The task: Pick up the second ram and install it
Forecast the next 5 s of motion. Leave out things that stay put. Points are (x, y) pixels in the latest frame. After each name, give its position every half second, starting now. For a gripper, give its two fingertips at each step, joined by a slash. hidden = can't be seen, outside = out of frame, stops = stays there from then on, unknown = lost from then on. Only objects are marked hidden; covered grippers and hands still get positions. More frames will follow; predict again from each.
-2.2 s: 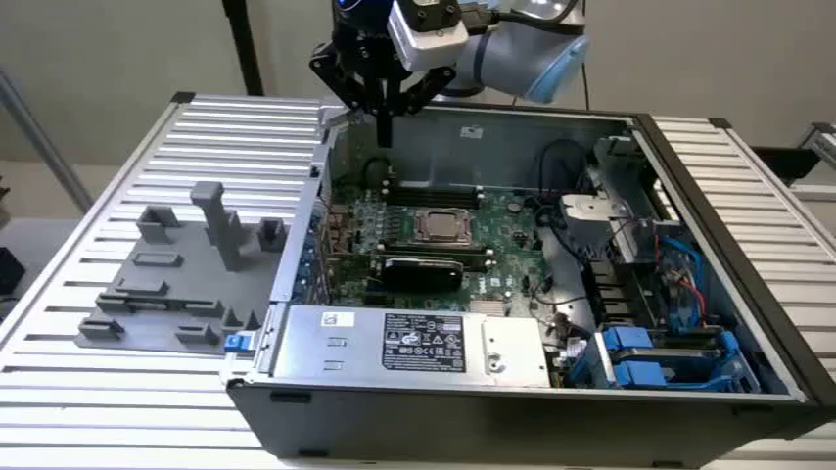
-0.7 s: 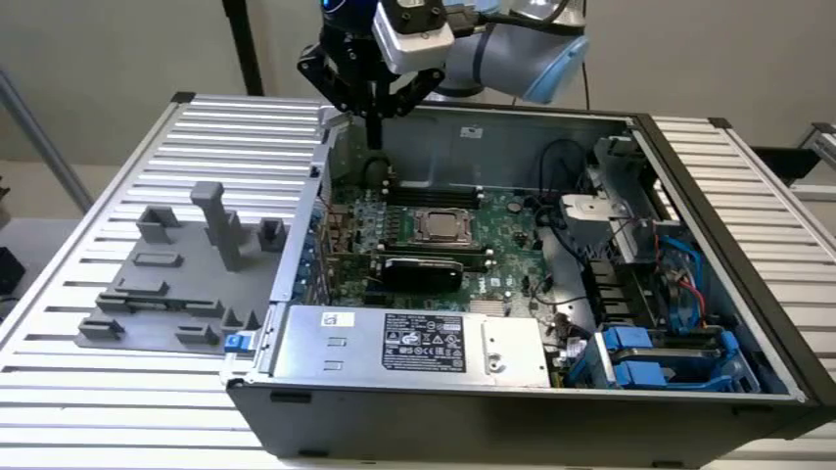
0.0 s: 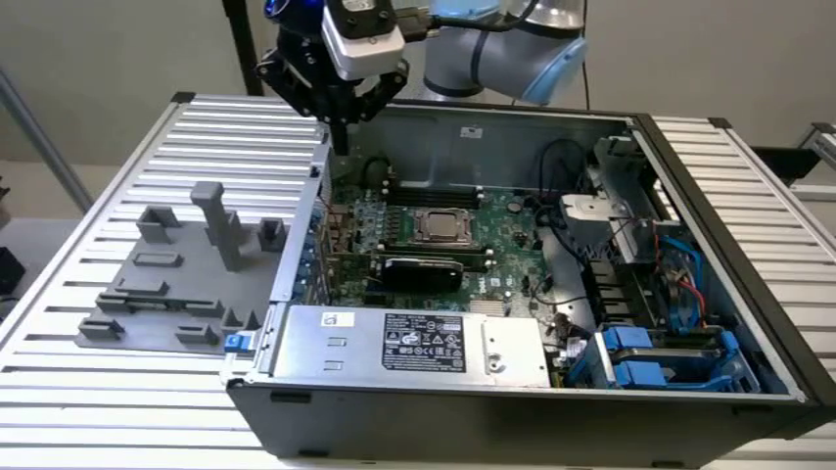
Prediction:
gripper: (341, 151)/(341, 151) (317, 154)/(317, 154) (293, 157)/(293, 157) (269, 158)/(269, 158) (245, 158)/(245, 158) (222, 160)/(222, 160) (200, 166)/(200, 166) (179, 173)/(179, 173) (159, 179)/(159, 179) (138, 185)/(138, 185) (118, 190)/(118, 190)

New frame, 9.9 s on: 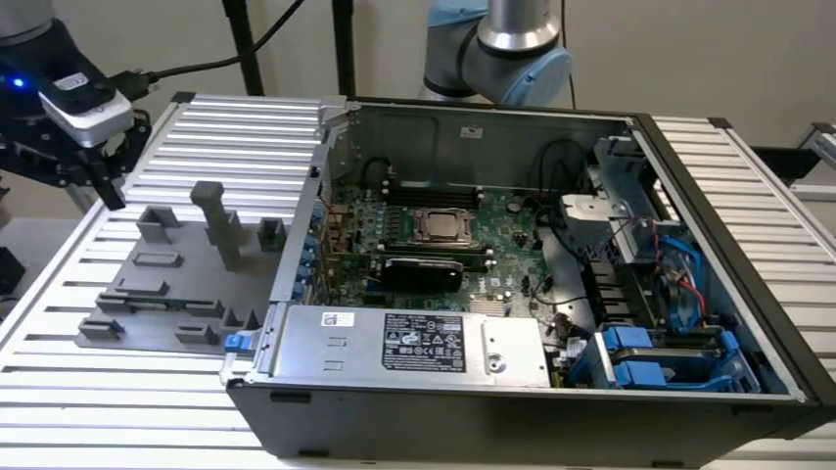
gripper: (118, 204)/(118, 204) (119, 206)/(119, 206) (120, 208)/(120, 208) (121, 210)/(121, 210) (122, 212)/(122, 212) (123, 214)/(123, 214) (124, 217)/(124, 217) (125, 218)/(125, 218) (127, 220)/(127, 220) (128, 222)/(128, 222) (132, 227)/(132, 227)

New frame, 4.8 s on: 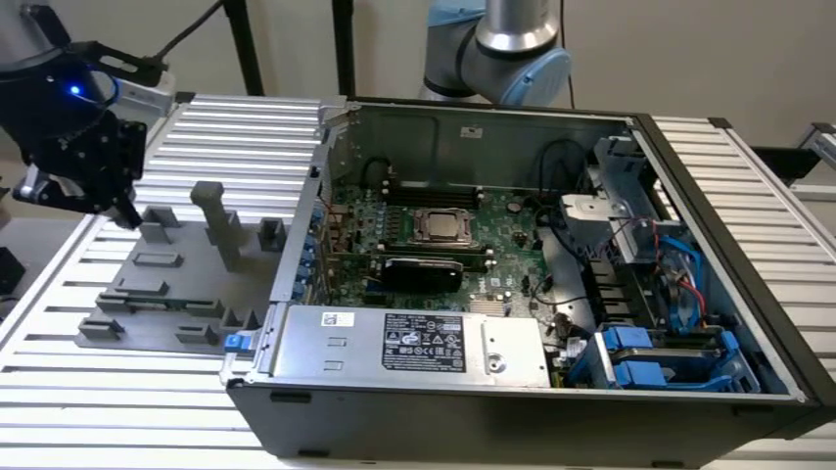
gripper: (131, 225)/(131, 225) (134, 229)/(134, 229) (135, 230)/(135, 230) (132, 231)/(132, 231) (129, 233)/(129, 233) (144, 203)/(105, 260) (146, 210)/(109, 267) (149, 217)/(113, 274) (153, 223)/(119, 280) (155, 231)/(121, 289) (155, 241)/(122, 301)

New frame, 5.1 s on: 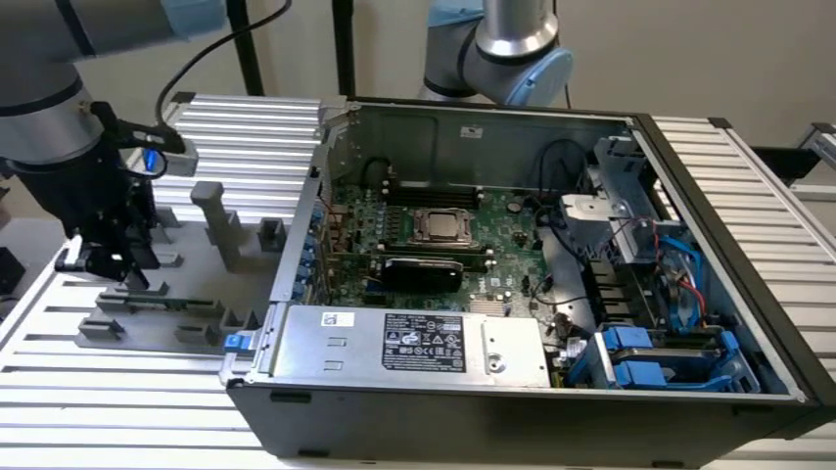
gripper: (156, 242)/(123, 302) (160, 248)/(128, 307) (164, 253)/(133, 312) (167, 257)/(137, 316) (170, 262)/(141, 321) (171, 265)/(142, 324) (173, 268)/(144, 326) (174, 269)/(146, 328) (175, 271)/(147, 329) (166, 305)/(166, 305) (166, 305)/(166, 305)

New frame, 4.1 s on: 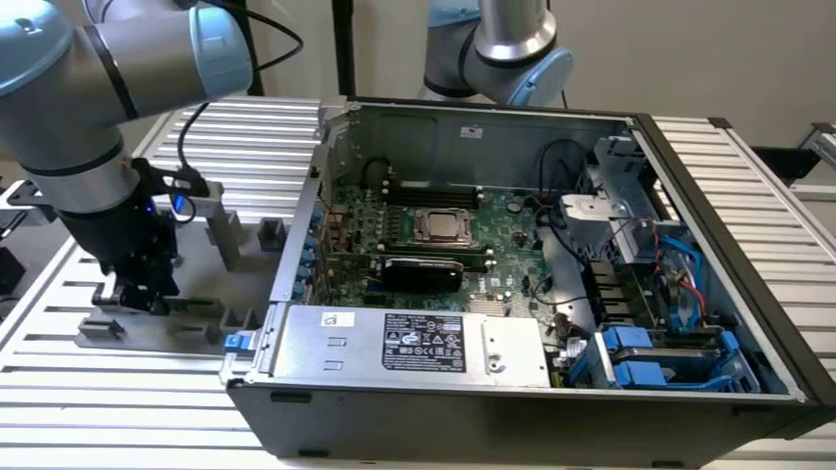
green RAM stick: (158, 303) (158, 303) (158, 303) (158, 303) (158, 303) (158, 303) (157, 301) (154, 295) (151, 289) (146, 282) (139, 270)
gripper: (175, 271)/(147, 329) (166, 305)/(166, 305) (166, 305)/(166, 305) (166, 305)/(166, 305) (166, 305)/(166, 305) (166, 305)/(166, 305) (165, 304)/(165, 304) (163, 301)/(163, 301) (160, 296)/(160, 296) (153, 286)/(153, 286) (146, 274)/(146, 274)

